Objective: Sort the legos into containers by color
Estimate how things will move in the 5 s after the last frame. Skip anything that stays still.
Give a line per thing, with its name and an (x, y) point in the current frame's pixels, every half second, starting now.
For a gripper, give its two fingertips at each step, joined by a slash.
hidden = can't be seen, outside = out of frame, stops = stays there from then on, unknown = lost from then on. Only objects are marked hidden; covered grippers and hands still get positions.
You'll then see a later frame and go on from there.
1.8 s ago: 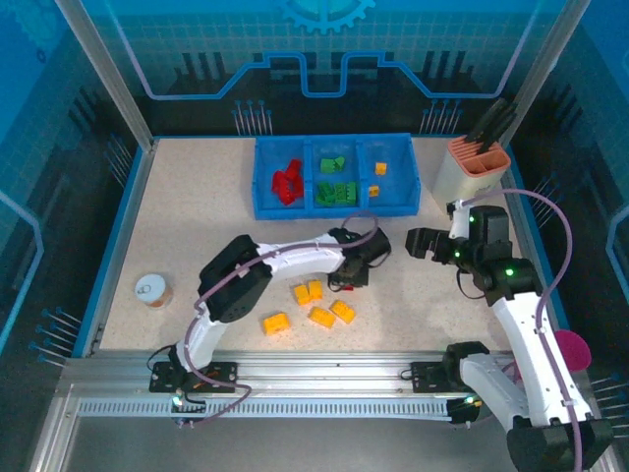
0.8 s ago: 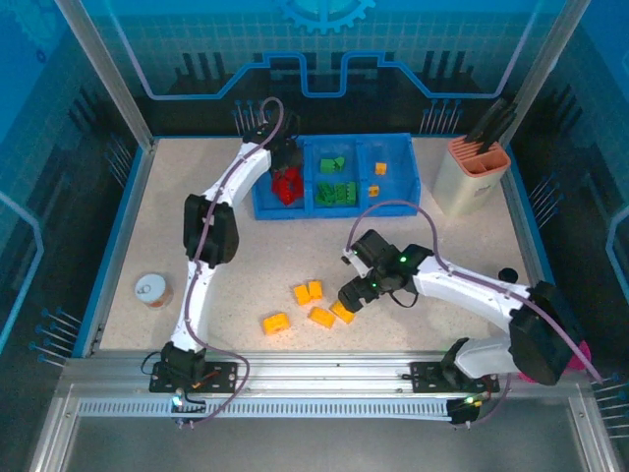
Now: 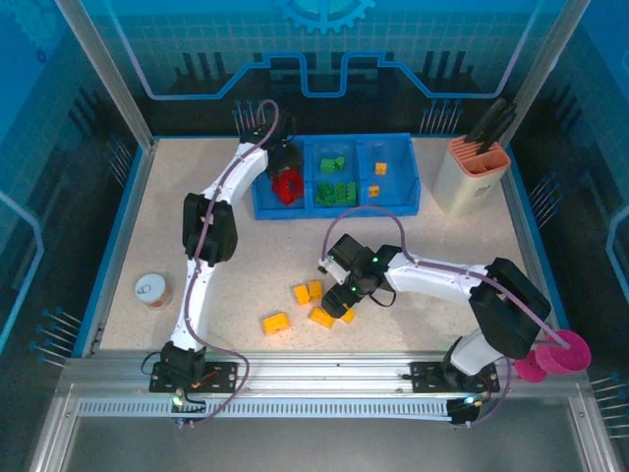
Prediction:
yellow lego brick: (342, 311) (342, 311) (342, 311) (342, 311) hidden hidden hidden hidden (396, 187) stops
robot's left gripper: (279, 168)/(295, 163) (272, 127)/(291, 120) (267, 134)/(287, 126) (261, 132)/(281, 124) (260, 136)/(281, 129) (247, 152)/(272, 148) (213, 172)/(244, 174) (213, 175)/(244, 176) (217, 177)/(248, 179) (216, 180)/(249, 184) (218, 185)/(251, 190)
robot's right gripper: (331, 307)/(350, 287) (333, 315)/(350, 297) (332, 317)/(346, 303) (338, 318)/(353, 307) (341, 317)/(353, 309) (353, 272)/(362, 269) (384, 196)/(394, 195) (376, 183)/(387, 183) (378, 182)/(394, 180) (326, 291)/(341, 274) (316, 314)/(332, 293)

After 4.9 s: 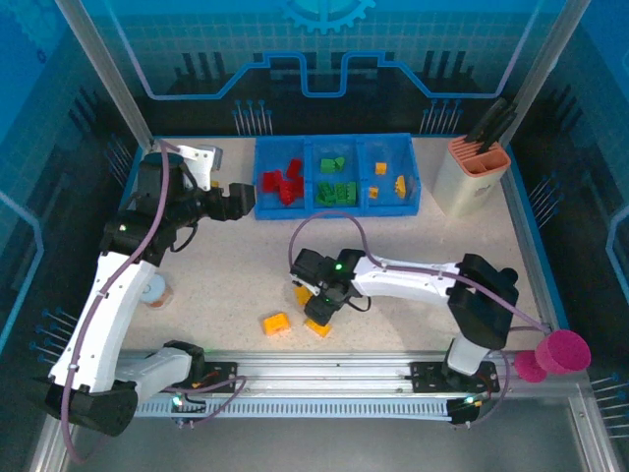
yellow lego brick: (317, 324) (317, 325) (326, 322) (370, 253) (392, 202) (387, 191) stops
robot's left gripper: (218, 185)/(251, 190) (218, 185)/(251, 190) (218, 185)/(251, 191) (217, 184)/(251, 190) (219, 185)/(252, 191) (220, 185)/(253, 190) (214, 183)/(248, 189) (203, 191)/(240, 197) (203, 195)/(240, 202) (205, 196)/(242, 203) (210, 189)/(246, 196)
robot's right gripper: (319, 314)/(335, 293) (310, 325)/(325, 302) (319, 326)/(326, 314) (374, 243)/(384, 239) (391, 183)/(401, 181) (379, 177)/(394, 173) (301, 247)/(316, 227) (277, 322)/(274, 294) (276, 342)/(269, 316) (287, 304)/(286, 293) (392, 183)/(401, 177)

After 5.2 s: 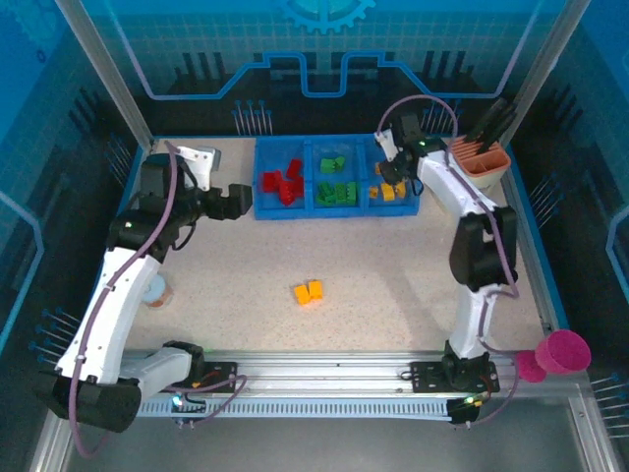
yellow lego brick: (302, 294) (302, 294) (302, 294) hidden hidden hidden hidden hidden (391, 173) (391, 179) hidden
robot's left gripper: (212, 185)/(247, 190) (212, 179)/(248, 184) (212, 178)/(248, 184) (211, 184)/(247, 191) (211, 185)/(247, 193) (212, 186)/(248, 195) (211, 185)/(247, 194) (211, 184)/(247, 193) (214, 181)/(250, 190) (213, 179)/(249, 189) (201, 178)/(239, 190)
robot's right gripper: (389, 174)/(398, 170) (383, 163)/(393, 158) (378, 160)/(395, 150) (310, 276)/(313, 247) (300, 311)/(294, 280) (302, 309)/(298, 287) (308, 253)/(310, 239) (381, 180)/(390, 170) (393, 169)/(403, 161) (388, 165)/(401, 156) (370, 179)/(389, 169)

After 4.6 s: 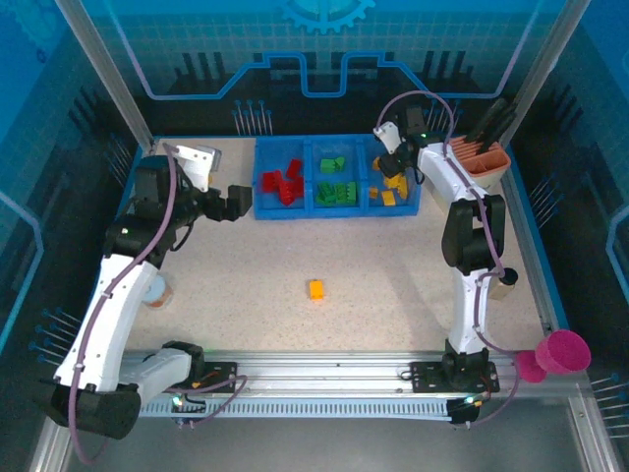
yellow lego brick: (391, 181) hidden (376, 174) stops
yellow lego brick: (316, 289) (316, 289) (316, 289) (316, 289) (324, 288) hidden (389, 176) stops
robot's left gripper: (212, 179)/(248, 189) (199, 179)/(237, 191) (203, 192)/(240, 206) (204, 194)/(241, 209) (202, 196)/(240, 211) (200, 193)/(239, 205) (196, 187)/(236, 198) (195, 187)/(235, 197) (197, 196)/(235, 202) (184, 225)/(221, 223) (201, 223)/(234, 221)
robot's right gripper: (386, 168)/(400, 158) (352, 192)/(373, 181) (305, 279)/(334, 269) (306, 290)/(330, 284) (321, 290)/(331, 287) (393, 195)/(404, 193) (387, 177)/(396, 174) (382, 180)/(395, 177) (385, 164)/(406, 160) (392, 211)/(426, 205) (394, 219)/(427, 213)

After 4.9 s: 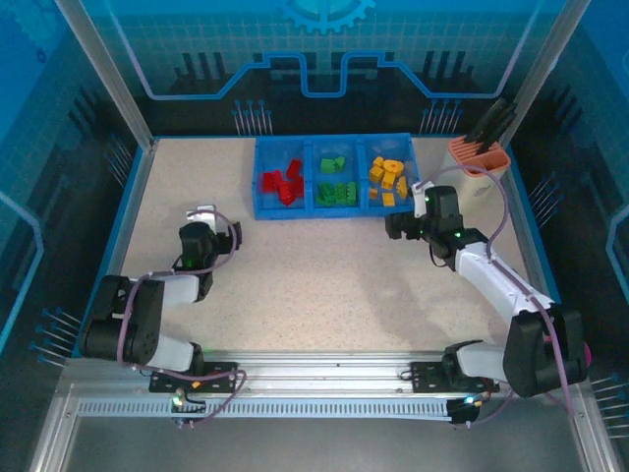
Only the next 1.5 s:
robot's right gripper: (392, 219)/(426, 213) (400, 229)/(434, 222) (404, 223)/(436, 217) (404, 221)/(436, 215)

